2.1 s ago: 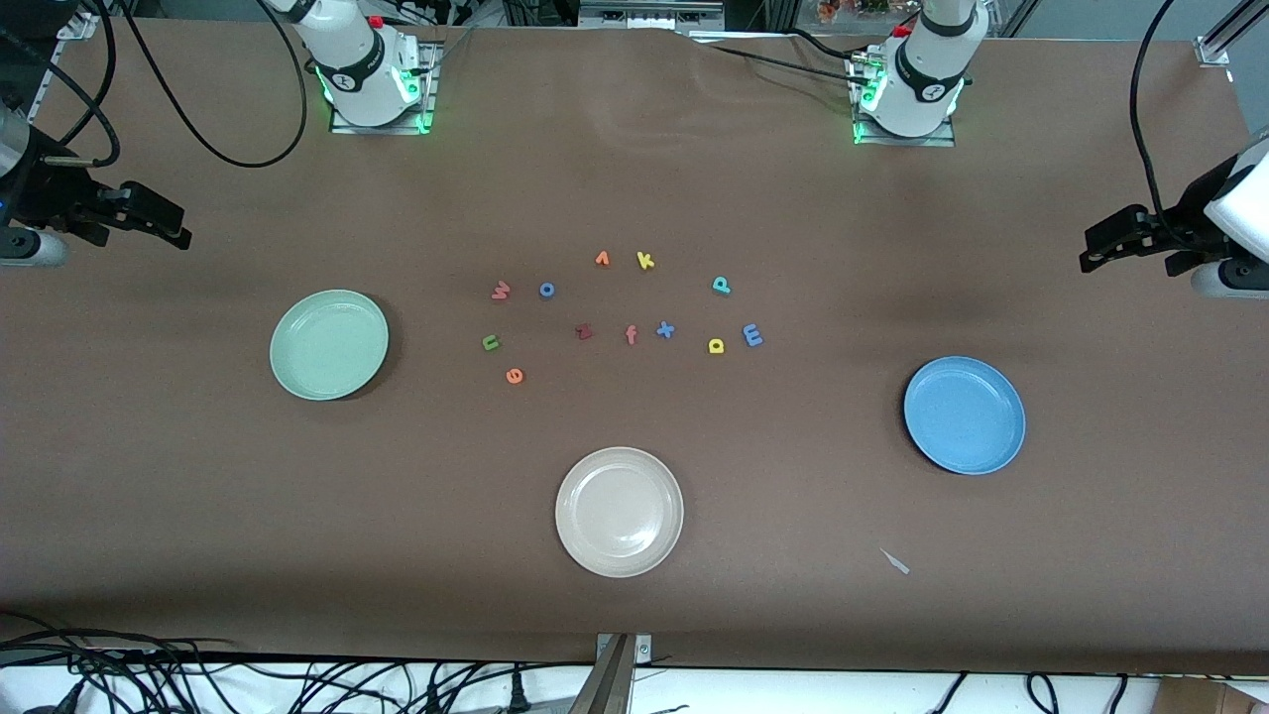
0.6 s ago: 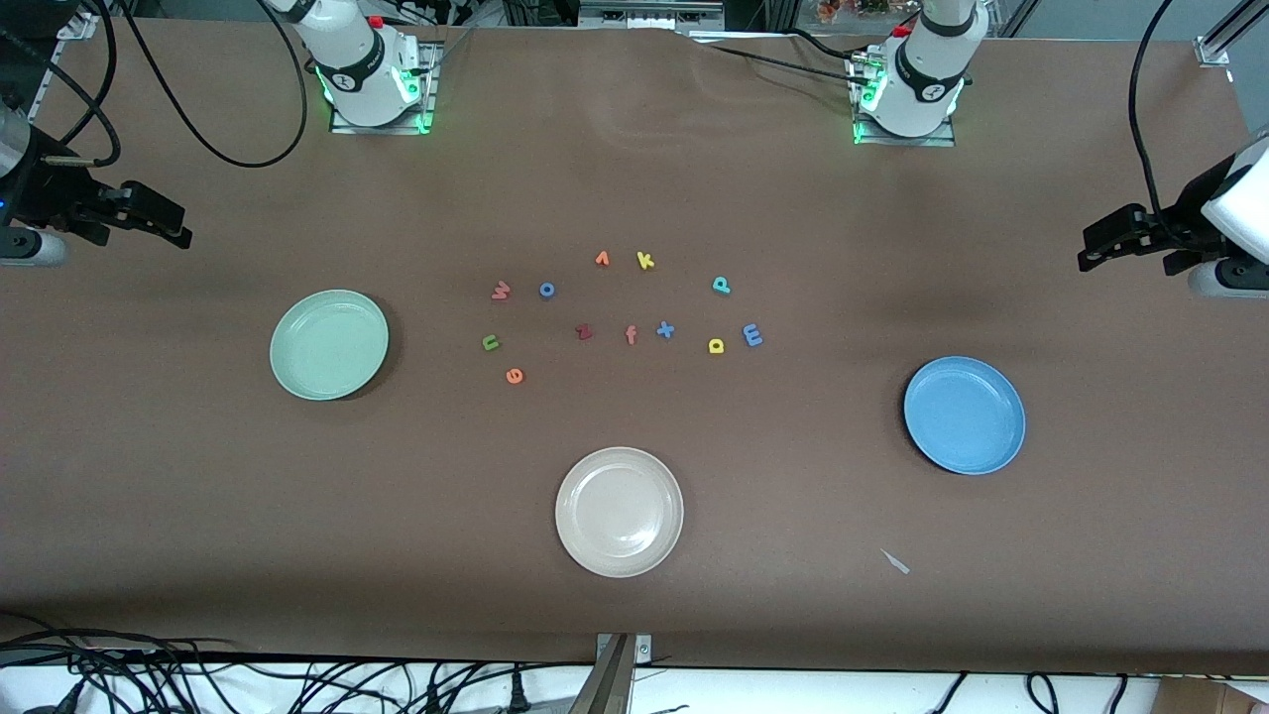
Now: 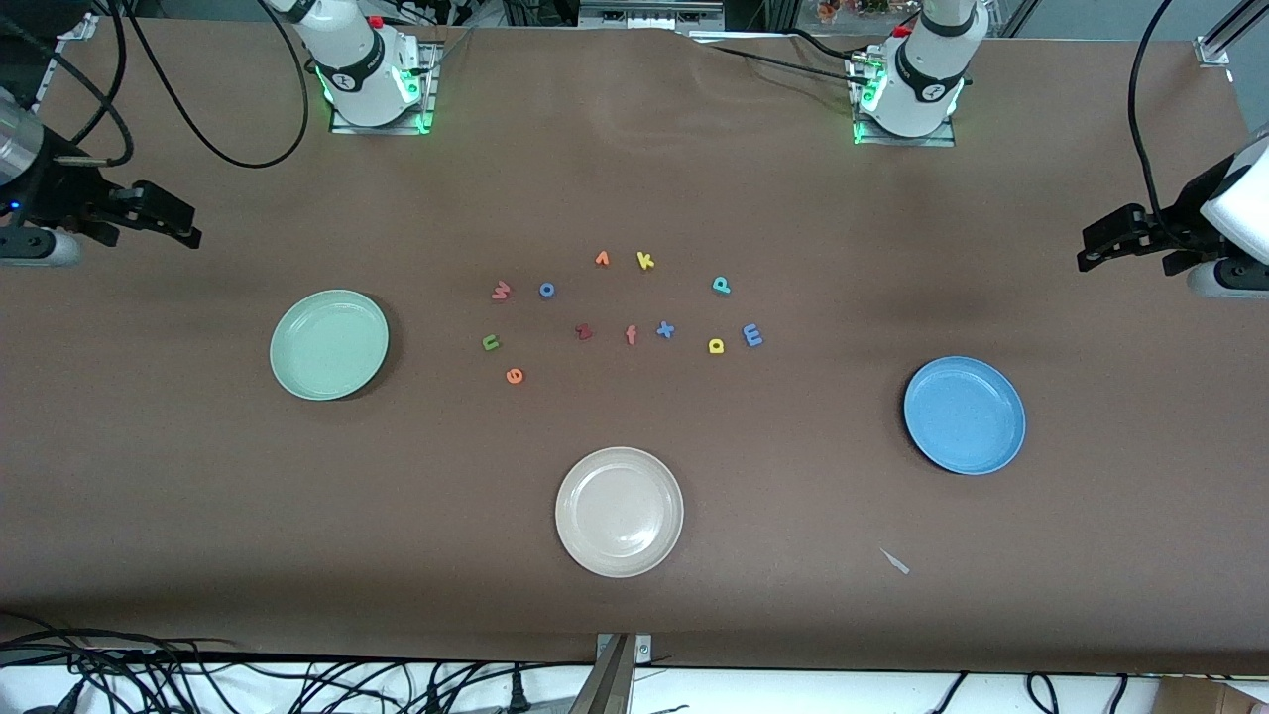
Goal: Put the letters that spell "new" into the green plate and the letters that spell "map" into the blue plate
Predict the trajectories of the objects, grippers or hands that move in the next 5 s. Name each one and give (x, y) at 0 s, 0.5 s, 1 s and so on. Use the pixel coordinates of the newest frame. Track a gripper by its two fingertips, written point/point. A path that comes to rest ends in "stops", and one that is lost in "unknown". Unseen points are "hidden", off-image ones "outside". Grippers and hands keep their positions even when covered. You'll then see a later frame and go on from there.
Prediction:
robot's left gripper: (1083, 263)/(1163, 266) (1062, 293)/(1137, 294) (953, 328)/(1017, 333) (813, 340)/(871, 337) (749, 336)/(801, 325) (732, 338)/(779, 325) (734, 333)/(767, 323) (740, 331)/(754, 328) (755, 329)/(769, 325) (868, 356)/(884, 359) (966, 376)/(982, 382)
robot's right gripper: (119, 239)/(195, 241) (223, 270)/(292, 265) (351, 318)/(412, 321) (428, 326)/(473, 345) (467, 338)/(492, 365) (475, 339)/(493, 363) (483, 335)/(498, 356) (489, 341)/(497, 352) (392, 347)/(405, 355) (318, 344)/(331, 349) (322, 340)/(359, 350)

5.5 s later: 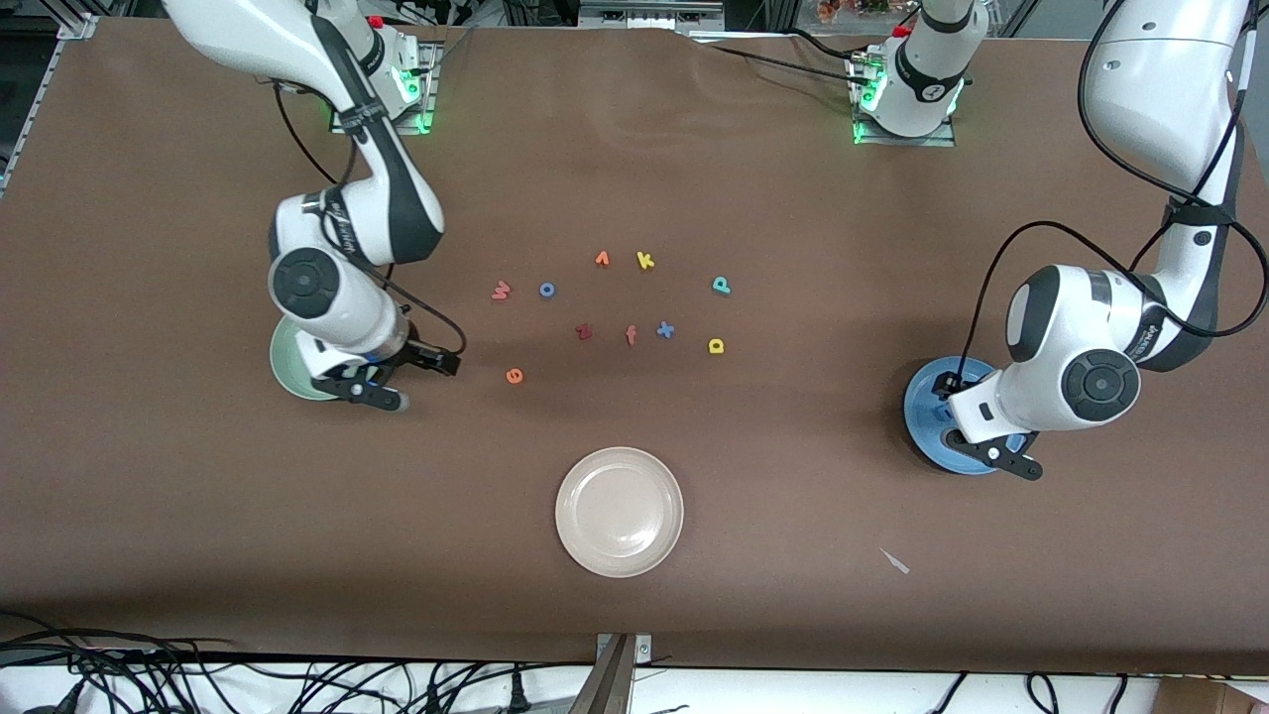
orange letter e: (514, 375) (514, 375) hidden hidden hidden hidden hidden hidden hidden (335, 315) (335, 315)
yellow letter a: (716, 345) (716, 345) hidden hidden hidden hidden hidden hidden hidden (948, 416) (948, 416)
robot's left gripper: (945, 395)/(990, 413) (858, 384)/(914, 399) (749, 360)/(804, 367) (702, 353)/(754, 354) (696, 343)/(735, 343) (704, 342)/(720, 342) (718, 347)/(734, 348) (806, 380)/(822, 382) (919, 399)/(934, 405) (941, 398)/(978, 417) (862, 361)/(914, 381)
robot's right gripper: (392, 354)/(444, 369) (455, 363)/(506, 376) (487, 367)/(523, 377) (496, 376)/(520, 382) (501, 378)/(517, 383) (437, 386)/(454, 389) (340, 352)/(358, 354) (317, 316)/(334, 317) (308, 313)/(343, 316) (311, 291)/(363, 299) (395, 265)/(444, 285)

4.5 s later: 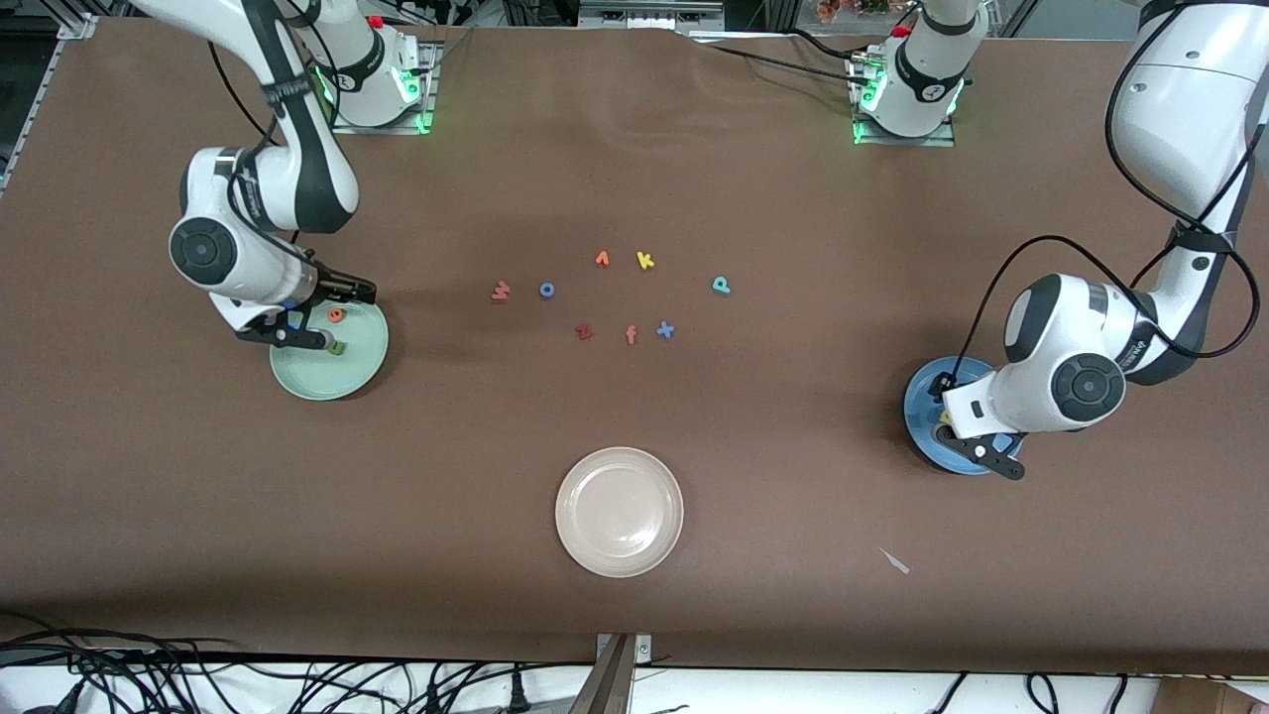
red letter w: (500, 292) (500, 292) (500, 292) (492, 292) (479, 293) (406, 316) (329, 340) (305, 347) stops
robot's left gripper: (941, 398)/(978, 417) (861, 360)/(914, 380) (786, 316)/(839, 326) (727, 282)/(778, 285) (700, 277)/(748, 277) (702, 281)/(737, 282) (706, 283)/(731, 283) (710, 284)/(725, 284) (710, 284)/(725, 284) (727, 302)/(742, 301) (790, 345)/(806, 346)
robot's right gripper: (311, 290)/(364, 298) (397, 266)/(445, 285) (469, 281)/(500, 292) (487, 289)/(508, 296) (477, 288)/(491, 292) (343, 314)/(358, 314) (291, 338)/(308, 338) (253, 334)/(311, 330) (215, 322)/(282, 314) (174, 260)/(245, 251) (116, 245)/(195, 239)

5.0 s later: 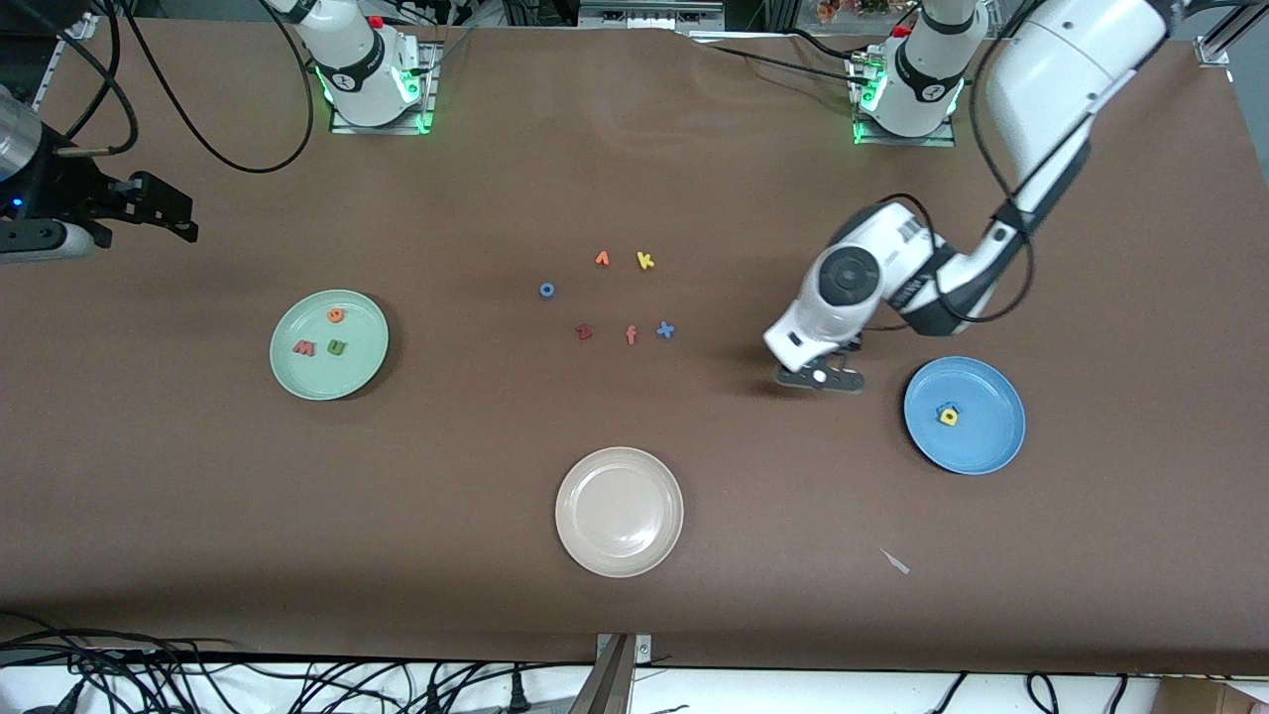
robot's left gripper: (797, 348)/(813, 350) (887, 378)/(904, 382) (967, 394)/(985, 402) (962, 393)/(1015, 417) (991, 378)/(1049, 399) (1015, 335)/(1083, 342) (1043, 267)/(1119, 271) (1056, 253)/(1136, 257) (1048, 259)/(1126, 264) (1052, 264)/(1129, 268) (1054, 270)/(1132, 274)
robot's right gripper: (115, 242)/(193, 237) (102, 259)/(178, 256) stops

